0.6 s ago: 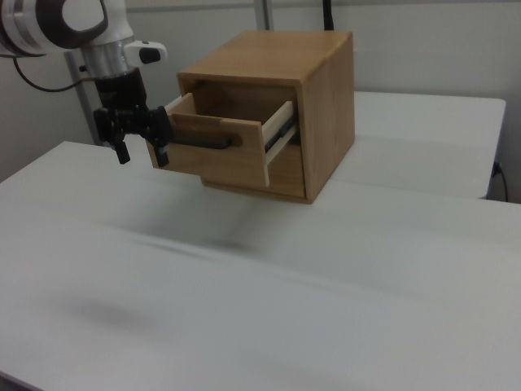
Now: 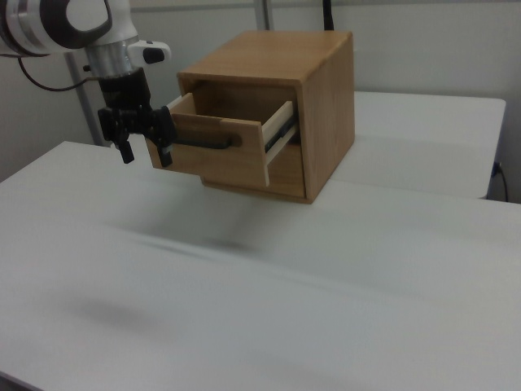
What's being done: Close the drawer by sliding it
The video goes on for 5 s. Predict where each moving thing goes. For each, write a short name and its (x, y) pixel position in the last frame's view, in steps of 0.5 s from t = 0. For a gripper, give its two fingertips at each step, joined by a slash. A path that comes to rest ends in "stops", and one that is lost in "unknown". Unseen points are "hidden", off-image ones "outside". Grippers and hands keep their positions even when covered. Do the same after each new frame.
wooden drawer with black handle: (221, 138) (221, 138) (221, 138) (221, 138) (221, 138) (222, 137) (227, 131) (232, 125) (240, 114) stops
gripper: (168, 165)/(132, 163) (169, 165)/(134, 163) (173, 163)/(139, 158) (164, 167)/(150, 165) (168, 174)/(167, 174) (185, 170)/(184, 170) (200, 160)/(198, 160) (216, 141)/(215, 140) (233, 122)/(232, 122) stops

